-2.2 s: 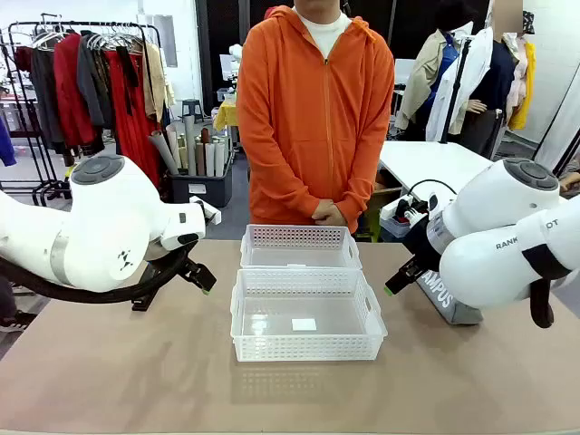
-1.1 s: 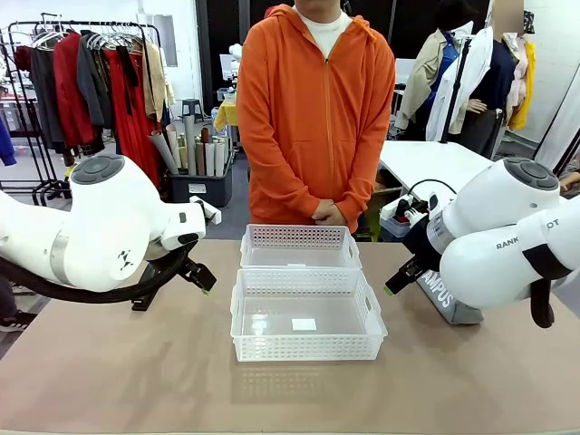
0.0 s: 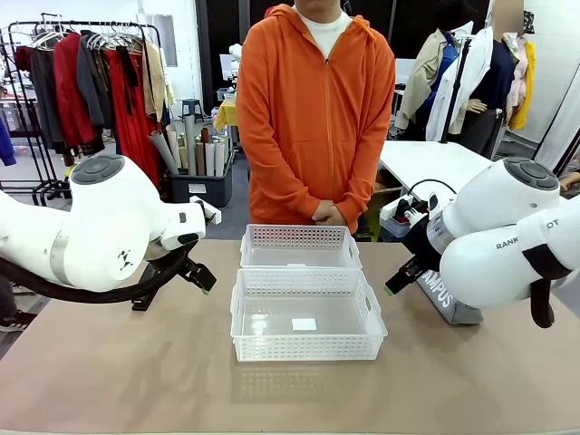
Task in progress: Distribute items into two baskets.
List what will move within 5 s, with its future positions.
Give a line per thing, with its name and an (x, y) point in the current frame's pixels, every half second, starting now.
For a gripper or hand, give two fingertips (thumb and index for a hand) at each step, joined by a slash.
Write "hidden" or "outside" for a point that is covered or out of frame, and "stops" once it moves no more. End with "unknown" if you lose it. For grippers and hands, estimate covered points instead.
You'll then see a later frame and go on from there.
robot's left gripper: (208, 290)/(178, 272) (212, 290)/(182, 272) (218, 265)/(187, 252) (217, 251)/(187, 241) (218, 254)/(188, 244) (218, 255)/(188, 244) (227, 265)/(197, 260) (253, 201)/(230, 224) (251, 196)/(233, 225) (250, 188)/(234, 221) (234, 143)/(230, 186)
robot's right gripper: (414, 271)/(387, 290) (408, 273)/(381, 291) (392, 269)/(364, 280) (394, 258)/(365, 261) (392, 260)/(364, 265) (392, 260)/(363, 264) (372, 245)/(346, 231) (368, 231)/(353, 203) (367, 227)/(357, 195) (364, 217)/(359, 181) (378, 187)/(382, 144)

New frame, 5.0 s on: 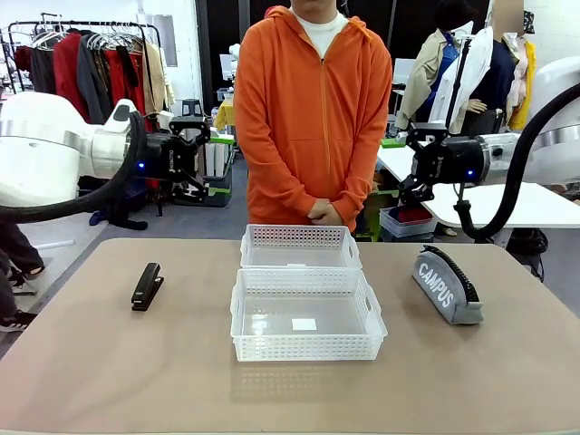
hand on the left: (327, 209)/(333, 222) (327, 210)/(333, 223) (329, 211)/(335, 223) (325, 219)/(324, 231) (304, 227)/(299, 240) (274, 231)/(268, 245) (244, 236)/(237, 250) (241, 238)/(233, 252) stops
hand on the right: (319, 208)/(311, 221) (319, 209)/(311, 222) (321, 210)/(312, 223) (325, 219)/(324, 232) (341, 219)/(352, 234) (365, 210)/(387, 228) (388, 200)/(421, 222) (382, 202)/(418, 226) (384, 204)/(420, 229) (382, 206)/(417, 231) (377, 207)/(411, 231)
robot's right gripper: (378, 187)/(382, 144) (386, 173)/(392, 128) (385, 174)/(392, 128) (385, 174)/(392, 128) (385, 174)/(392, 128) (385, 174)/(392, 128) (385, 174)/(392, 128) (385, 174)/(392, 128) (385, 174)/(392, 129) (403, 192)/(387, 156) (452, 209)/(415, 188)

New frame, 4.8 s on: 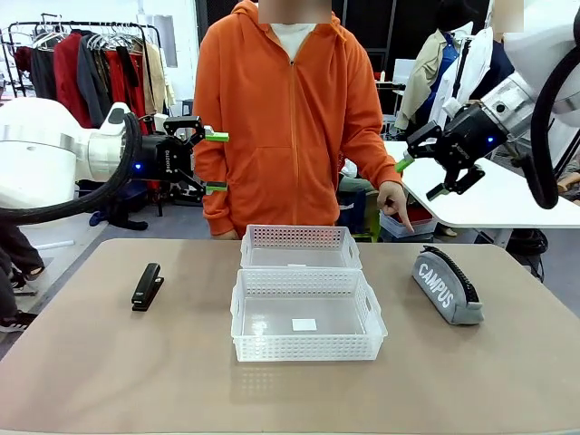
gray CAMPUS pencil case: (448, 286) (448, 286) (448, 286) (448, 286) (448, 286) (448, 286) (448, 286) (448, 286) (447, 286) (445, 284) (444, 268)
robot's right gripper: (430, 199)/(400, 172) (478, 221)/(435, 207) (485, 226)/(441, 213) (486, 225)/(442, 213) (482, 230)/(438, 220) (460, 253)/(421, 250) (466, 267)/(430, 264) (466, 276)/(431, 275) (458, 279)/(438, 278) (450, 279)/(446, 279) (449, 263)/(445, 263)

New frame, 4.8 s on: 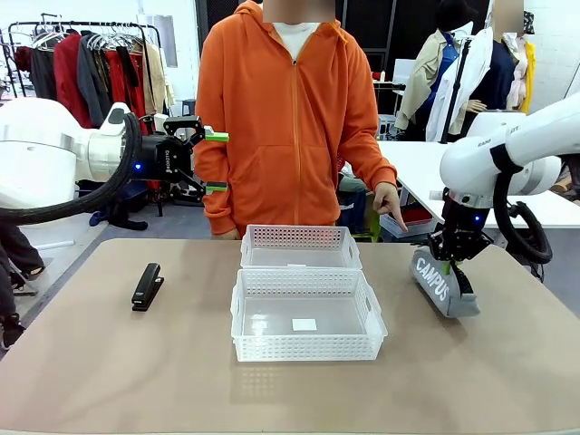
gray CAMPUS pencil case: (444, 281) (443, 248) (460, 198) (469, 152) (467, 135) (466, 135) (466, 135) (466, 135) (461, 135) (438, 137) (415, 139)
hand on the right: (375, 208)/(407, 231) (373, 199)/(406, 219) (371, 199)/(403, 219) (360, 215)/(379, 228) (343, 232)/(348, 240) (340, 214)/(345, 227) (339, 190)/(346, 210) (321, 192)/(330, 217) (316, 190)/(323, 218) stops
robot's right gripper: (449, 273)/(446, 273) (452, 239)/(448, 238) (474, 185)/(470, 184) (481, 140)/(477, 139) (476, 127)/(472, 125) (477, 127)/(473, 125) (477, 127)/(473, 125) (477, 127)/(473, 125) (477, 127)/(473, 125) (462, 123)/(458, 123) (440, 120)/(438, 121)

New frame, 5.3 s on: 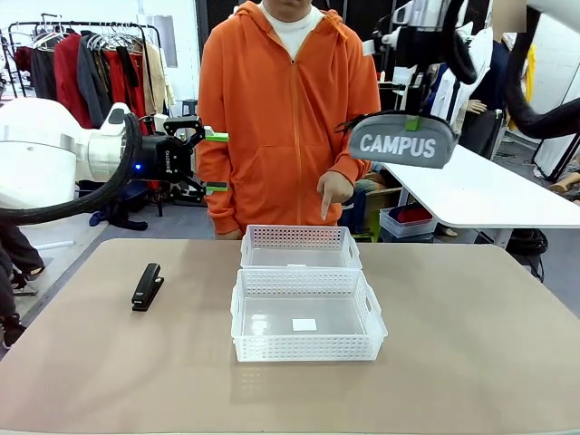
gray CAMPUS pencil case: (401, 140) (365, 151) (349, 162) (348, 163) stops
hand on the left: (242, 237)/(234, 251) (269, 148)/(273, 138) (281, 160)/(273, 119) (285, 146)/(275, 107) (286, 146)/(276, 108) (285, 144)/(275, 106) (285, 145)/(275, 105) (275, 152)/(265, 134) (266, 210)/(268, 231) (268, 207)/(271, 230) (270, 205)/(273, 228)
hand on the right: (319, 192)/(324, 219) (315, 187)/(319, 199) (339, 222)/(344, 230) (328, 227)/(331, 239) (338, 229)/(341, 241) (344, 231)/(347, 242) (349, 231)/(353, 239) (347, 231)/(352, 240) (340, 231)/(343, 242) stops
robot's right gripper: (416, 128)/(414, 129) (377, 139)/(376, 141) (359, 152)/(359, 153) stops

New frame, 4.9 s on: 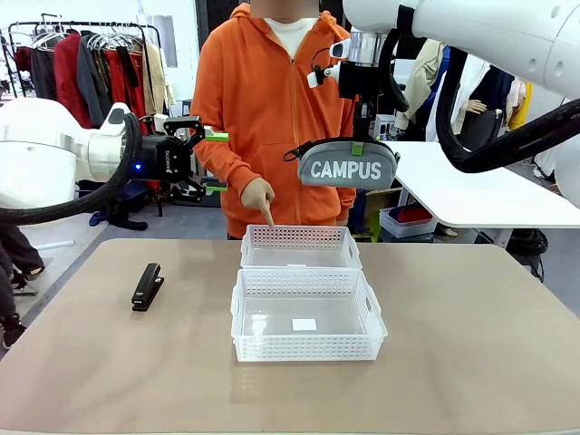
gray CAMPUS pencil case: (348, 163) (331, 179) (308, 209) (302, 230) (307, 246) (313, 259) stops
hand on the left: (270, 205)/(273, 228) (269, 206)/(272, 228) (264, 205)/(266, 227) (262, 204)/(265, 226) (263, 204)/(266, 227) (264, 205)/(267, 227) (263, 205)/(266, 227) (261, 206)/(264, 228) stops
robot's right gripper: (358, 153)/(358, 154) (340, 169)/(340, 170) (317, 200)/(317, 201) (310, 219)/(311, 221) (315, 236)/(315, 238) (322, 248)/(322, 250) (323, 251)/(323, 253) (323, 245)/(324, 253) (323, 230)/(324, 245) (323, 223)/(322, 237) (322, 225)/(322, 238)

